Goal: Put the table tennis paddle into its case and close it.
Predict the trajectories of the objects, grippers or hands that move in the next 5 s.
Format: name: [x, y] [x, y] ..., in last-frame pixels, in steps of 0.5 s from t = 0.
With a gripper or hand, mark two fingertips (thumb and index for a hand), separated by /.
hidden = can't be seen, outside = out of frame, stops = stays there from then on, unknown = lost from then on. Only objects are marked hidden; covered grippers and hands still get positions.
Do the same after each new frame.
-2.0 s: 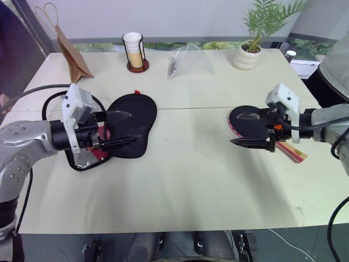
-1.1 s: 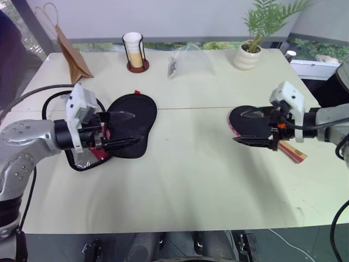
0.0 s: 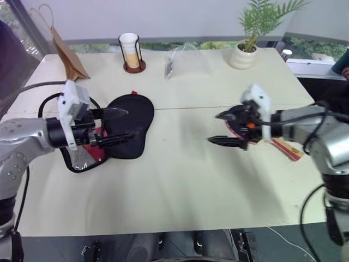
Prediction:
table tennis paddle: [255, 128] [250, 126] [243, 124] [237, 123] [243, 126] [248, 128] stops
black and red paddle case: [98, 129] [93, 130] [86, 134] [82, 137] [97, 140] [130, 146] [154, 150] [161, 151] stops
blue plush zipper charm: [69, 105] [65, 108] [59, 113] [56, 116] [70, 117] [101, 118] [121, 123] [125, 124] stops
left gripper: [129, 112]/[135, 135] [110, 111]/[122, 131] [101, 110]/[113, 129] [92, 112]/[107, 132] [95, 118]/[111, 138] [106, 120]/[121, 141] [114, 121]/[127, 141] [117, 122]/[129, 143] [123, 124]/[135, 145] [127, 125]/[138, 146] [129, 125]/[140, 146]
right gripper: [214, 117]/[207, 139] [159, 129]/[147, 145] [131, 132]/[124, 150] [121, 135]/[121, 154] [134, 143]/[135, 147] [173, 150]/[174, 154] [201, 152]/[201, 155] [210, 147]/[208, 156] [231, 124]/[221, 142] [257, 126]/[246, 142] [274, 138]/[262, 151]
human hand on the left: [348, 77]/[343, 75] [344, 76]/[336, 75] [335, 73]/[327, 71] [326, 74]/[316, 71] [333, 78]/[325, 76] [341, 81]/[334, 79] [343, 82]/[335, 80] stops
human hand on the right: outside outside [345, 125]/[340, 136] [337, 120]/[331, 129] [346, 124]/[337, 131] outside outside outside outside outside outside

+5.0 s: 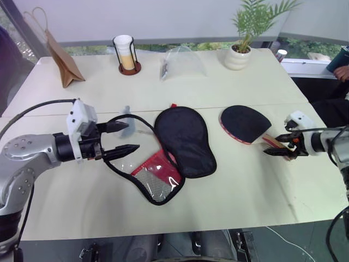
table tennis paddle: [250, 128] [220, 123] [190, 118] [183, 125] [180, 128] [181, 130] [182, 131] [183, 132] stops
black and red paddle case: [160, 152] [161, 151] [162, 151] [158, 151] [158, 151] [158, 151] [158, 151] [158, 151] [171, 145] [183, 142] [188, 142]
left gripper: [129, 125]/[140, 146] [130, 124]/[141, 144] [131, 122]/[142, 143] [132, 126]/[142, 146] [131, 128]/[142, 148] [115, 137]/[125, 158] [96, 148]/[103, 169] [92, 153]/[100, 173] [129, 123]/[136, 144] [175, 122]/[180, 139] [174, 112]/[183, 132]
right gripper: [274, 138]/[262, 151] [240, 138]/[233, 146] [205, 138]/[204, 141] [198, 145]/[197, 149] [194, 141]/[190, 151] [198, 131]/[192, 147] [203, 121]/[196, 141] [206, 112]/[198, 136] [210, 108]/[200, 132] [232, 104]/[219, 126] [223, 134]/[212, 147]

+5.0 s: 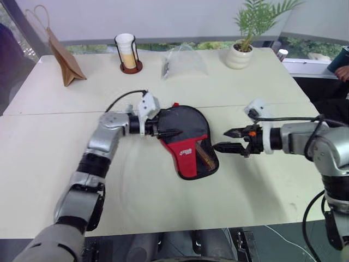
table tennis paddle: [186, 132] [187, 132] [184, 132] [186, 132] [184, 132] [185, 135] [191, 147] [196, 160] stops
black and red paddle case: [188, 142] [188, 142] [186, 142] [187, 142] [185, 142] [186, 143] [192, 157] [197, 170] [195, 170] stops
blue plush zipper charm: [126, 123] [127, 123] [124, 123] [126, 123] [124, 123] [126, 124] [134, 127] [143, 130] stops
left gripper: [174, 112]/[183, 132] [161, 115]/[168, 136] [158, 115]/[167, 136] [157, 115]/[166, 136] [159, 115]/[167, 136] [159, 115]/[168, 137] [163, 118]/[171, 140] [166, 121]/[174, 144] [157, 123]/[165, 145] [133, 114]/[143, 136] [125, 116]/[134, 137]
right gripper: [223, 134]/[212, 147] [205, 146]/[200, 153] [200, 146]/[197, 151] [211, 151]/[208, 154] [202, 150]/[199, 154] [202, 150]/[200, 154] [208, 168]/[206, 172] [214, 186]/[213, 191] [211, 169]/[207, 177] [194, 134]/[188, 153] [180, 143]/[175, 165]

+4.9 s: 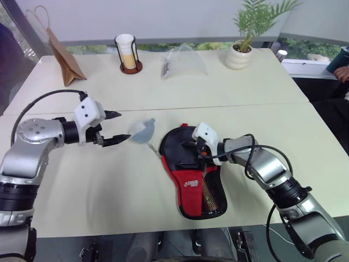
blue plush zipper charm: [142, 130] [142, 130] [153, 122] [180, 104] [210, 107] [212, 108] [208, 108] [207, 108] stops
left gripper: [122, 115]/[131, 135] [137, 122]/[146, 141] [151, 120]/[154, 124] [177, 102]/[181, 106] [206, 107]/[210, 111] [211, 104]/[217, 115] [190, 107]/[196, 127] [187, 130]/[184, 156] [192, 147]/[192, 171] [193, 150]/[196, 173] [193, 150]/[196, 173]
right gripper: [181, 144]/[176, 165] [179, 143]/[173, 164] [182, 144]/[176, 165] [181, 144]/[173, 165] [177, 147]/[168, 168] [175, 148]/[166, 169] [186, 131]/[175, 152] [214, 103]/[204, 125] [215, 97]/[211, 118] [207, 102]/[207, 117] [201, 110]/[201, 116]

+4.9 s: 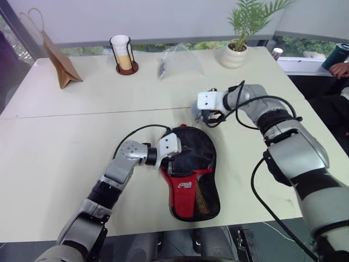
table tennis paddle: [189, 161] [190, 161] [193, 160] [197, 161] [200, 162] [204, 163] [207, 164] [207, 165] [207, 165] [208, 168] [198, 164]
black and red paddle case: [189, 172] [190, 171] [193, 172] [196, 173] [199, 174] [203, 175] [204, 176] [204, 176] [204, 177] [205, 179] [197, 175]
blue plush zipper charm: [203, 109] [214, 111] [223, 115] [231, 127] [242, 135] [254, 141] [257, 158] [254, 175] [251, 185] [250, 197] [235, 183]
left gripper: [193, 150]/[196, 173] [193, 150]/[196, 173] [195, 150]/[197, 173] [196, 151]/[198, 174] [198, 152]/[200, 175] [201, 153]/[202, 176] [201, 153]/[203, 176] [201, 153]/[203, 176] [201, 154]/[203, 177] [202, 156]/[204, 179] [197, 153]/[200, 175]
right gripper: [198, 110]/[199, 116] [209, 111]/[210, 116] [219, 116]/[220, 121] [227, 126]/[227, 131] [238, 133]/[239, 139] [250, 140]/[251, 145] [253, 155]/[254, 161] [251, 174]/[253, 179] [250, 184]/[253, 189] [251, 195]/[254, 200] [234, 181]/[237, 186]
human hand on the left: [340, 76]/[332, 75] [340, 76]/[332, 75] [342, 78]/[334, 76] [346, 82]/[339, 79] outside outside outside [348, 88]/[346, 86] [348, 90]/[346, 87] outside outside

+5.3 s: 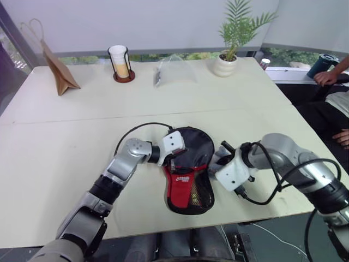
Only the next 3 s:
table tennis paddle: [187, 159] [182, 159] [190, 160] [194, 161] [195, 161] [194, 160] [191, 160]
black and red paddle case: [188, 170] [185, 171] [192, 172] [196, 173] [198, 173] [196, 172] [194, 172]
blue plush zipper charm: [220, 162] [216, 145] [232, 169] [248, 193] [255, 203] [239, 170] [230, 165]
left gripper: [191, 150]/[195, 170] [189, 149]/[192, 171] [195, 149]/[199, 171] [199, 150]/[203, 172] [200, 150]/[204, 172] [199, 149]/[202, 171] [186, 140]/[191, 160]
right gripper: [216, 160]/[219, 165] [213, 144]/[215, 148] [230, 167]/[232, 172] [246, 191]/[249, 197] [254, 201]/[257, 206] [238, 164]/[242, 173] [231, 132]/[242, 159]
human hand on the left: [325, 84]/[316, 81] [329, 81]/[320, 79] [340, 87]/[333, 84] [346, 90]/[339, 87] [347, 91]/[341, 88] [344, 88]/[337, 85] [343, 85]/[336, 82]

